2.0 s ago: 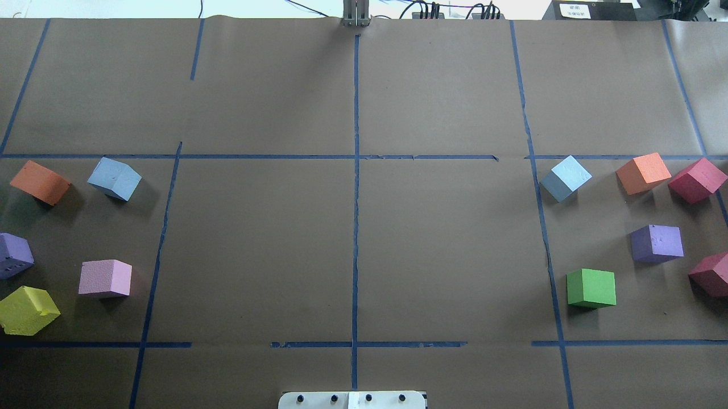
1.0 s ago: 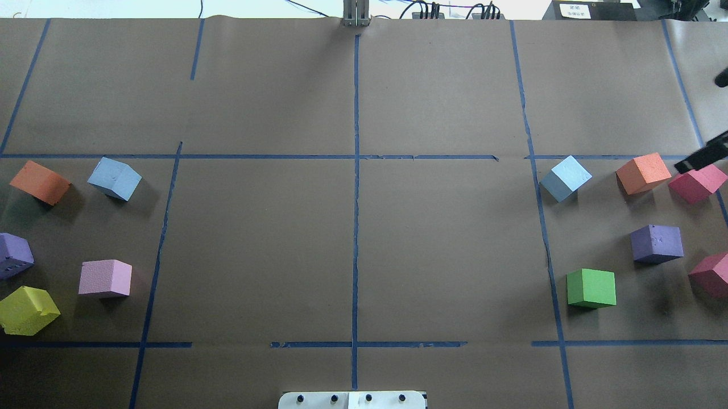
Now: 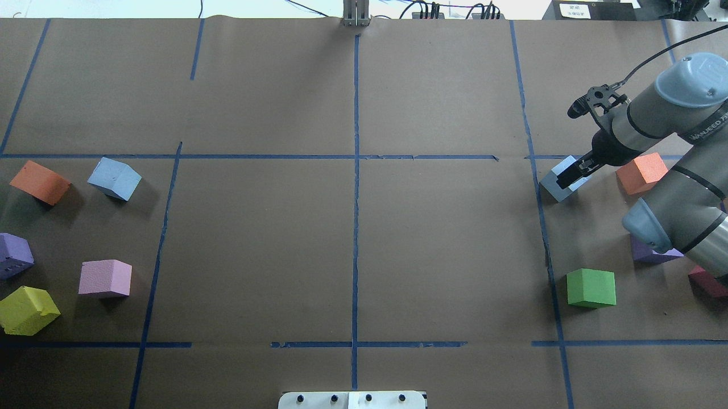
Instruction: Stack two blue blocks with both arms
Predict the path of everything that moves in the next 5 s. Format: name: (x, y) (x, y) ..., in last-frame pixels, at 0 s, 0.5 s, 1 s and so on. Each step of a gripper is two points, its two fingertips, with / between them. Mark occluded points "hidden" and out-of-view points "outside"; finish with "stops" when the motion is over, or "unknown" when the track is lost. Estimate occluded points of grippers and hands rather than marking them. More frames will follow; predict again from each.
light blue block: (565, 178) (561, 177) (547, 170) (458, 167) (383, 182) (348, 190) stops
robot's right gripper: (559, 185)/(590, 166) (552, 195)/(581, 178) (533, 181)/(554, 173) (446, 169)/(471, 171) (353, 182)/(378, 187) (334, 194)/(363, 199) (326, 176)/(367, 182) (393, 130)/(439, 133) (558, 118)/(601, 109) outside outside

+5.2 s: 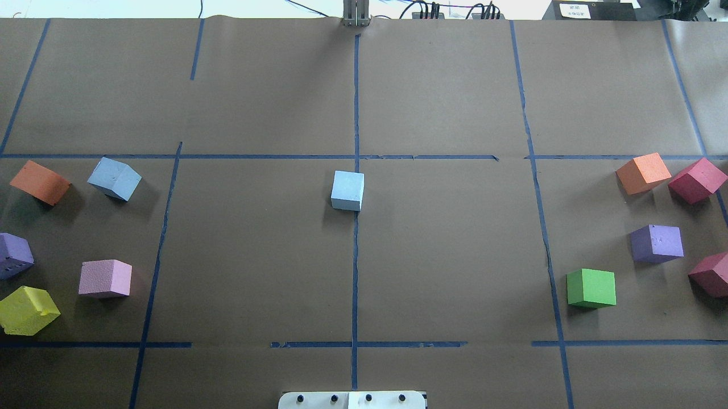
light blue block: (114, 178) (114, 178) (114, 178) (114, 178) (138, 167) (164, 154) (255, 157) (331, 171) (347, 178) stops
robot's left gripper: outside (27, 149)/(62, 167) (84, 165)/(118, 178) (101, 176)/(135, 187) (118, 177)/(140, 184) (145, 157)/(167, 162) (251, 154)/(274, 155) (326, 171)/(350, 173) (338, 179)/(362, 181) (335, 180)/(368, 183) (320, 166)/(365, 171)

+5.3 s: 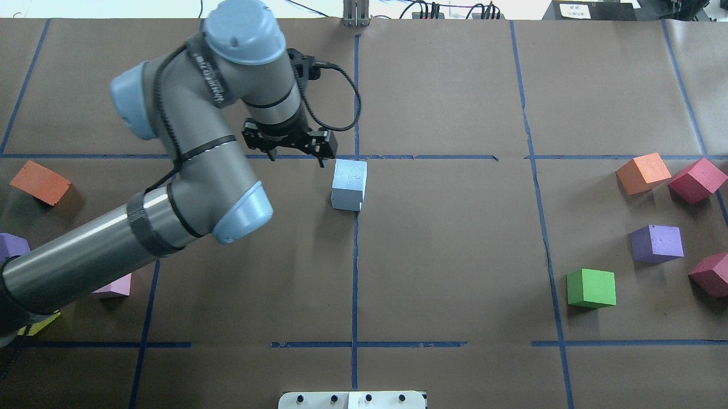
robot's left gripper: (273, 156)/(318, 163) (117, 134)/(159, 148) outside outside outside outside outside outside outside outside outside

